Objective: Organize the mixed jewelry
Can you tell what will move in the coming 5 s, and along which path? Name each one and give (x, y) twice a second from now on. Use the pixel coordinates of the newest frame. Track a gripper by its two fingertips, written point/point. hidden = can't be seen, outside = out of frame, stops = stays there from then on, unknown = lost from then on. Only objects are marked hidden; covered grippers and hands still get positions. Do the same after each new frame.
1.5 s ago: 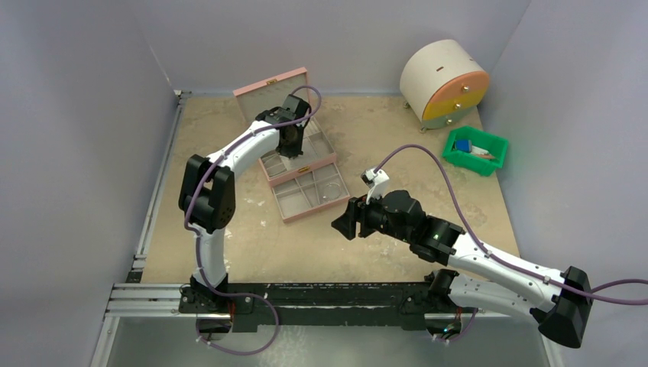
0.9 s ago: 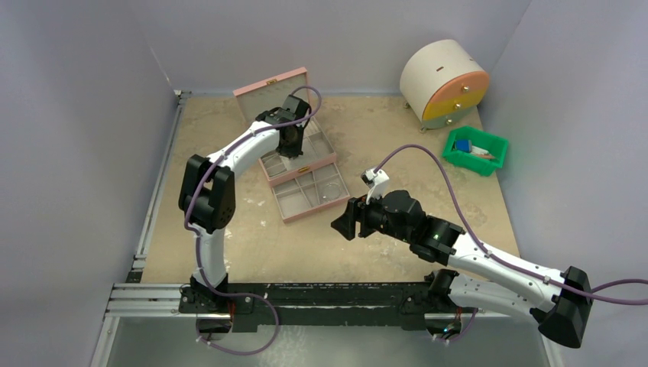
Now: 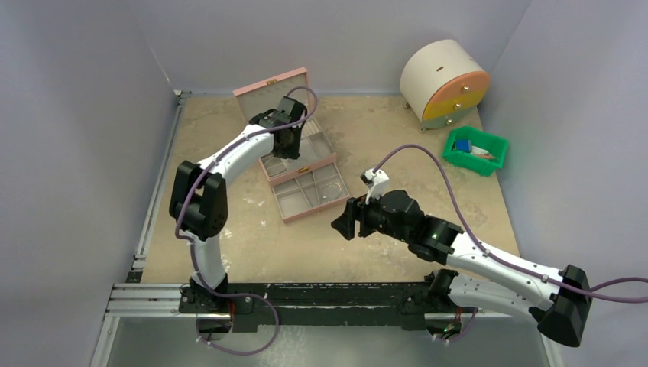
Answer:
pink jewelry box: (293, 146) (293, 146) (293, 146) (293, 146) (293, 146) (293, 146) (291, 142) (289, 137) (286, 132) (284, 128) (283, 126)
robot's left gripper: (287, 156)/(293, 157) (282, 145)/(288, 146) (262, 160)/(269, 161) (258, 163)/(265, 164) stops
robot's right gripper: (332, 223)/(348, 215) (330, 227)/(346, 221) (321, 223)/(335, 218) (313, 216)/(325, 212) (313, 213)/(319, 210) (316, 210)/(316, 210) (320, 203)/(320, 203) (315, 194)/(315, 194) (308, 183)/(308, 183) (302, 174)/(306, 172) (303, 174)/(308, 173)

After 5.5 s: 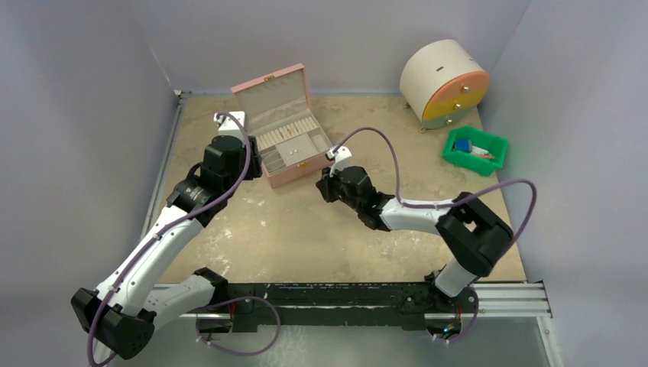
pink jewelry box: (283, 126) (283, 126) (283, 126) (283, 126) (283, 126) (285, 127) (290, 136) (293, 145) stops
robot's left gripper: (248, 157)/(259, 157) (237, 108)/(256, 105) (222, 93)/(241, 87) (195, 78)/(205, 73) (222, 87)/(222, 86) (243, 97)/(244, 96) (254, 105)/(255, 105) (274, 131)/(274, 131) (257, 140)/(258, 140) (247, 155)/(248, 154) (252, 157)/(253, 157)
robot's right gripper: (317, 182)/(319, 181) (337, 204)/(337, 204) (349, 218)/(349, 218) (348, 224)/(348, 224) (352, 228)/(352, 228) (351, 229)/(351, 229) (349, 231)/(349, 231) (348, 229)/(348, 229) (338, 203)/(338, 203) (312, 165)/(312, 165) (299, 130)/(299, 130)

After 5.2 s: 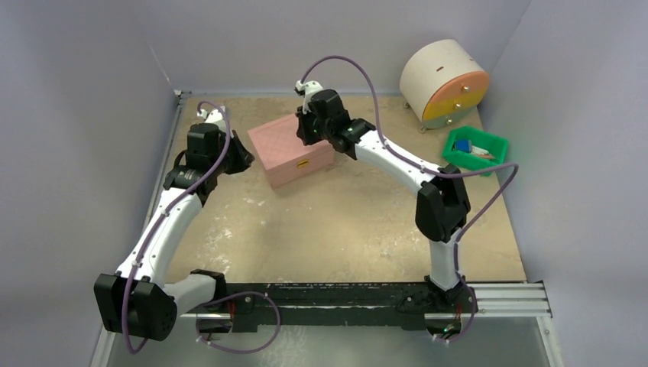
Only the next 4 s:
robot's left gripper: (252, 157)/(253, 157) (252, 157)/(253, 157) (252, 157)/(253, 157) (252, 157)/(253, 157) (253, 157)/(254, 157) (253, 157)/(253, 157) (244, 160)/(263, 155) (247, 162)/(271, 158) (255, 161)/(282, 165)
robot's right gripper: (298, 134)/(298, 134) (297, 154)/(297, 154) (296, 149)/(296, 149) (295, 139)/(295, 139) (301, 159)/(301, 159) (308, 171)/(308, 171) (323, 166)/(345, 160) (372, 167)/(402, 164) (399, 181)/(429, 179)

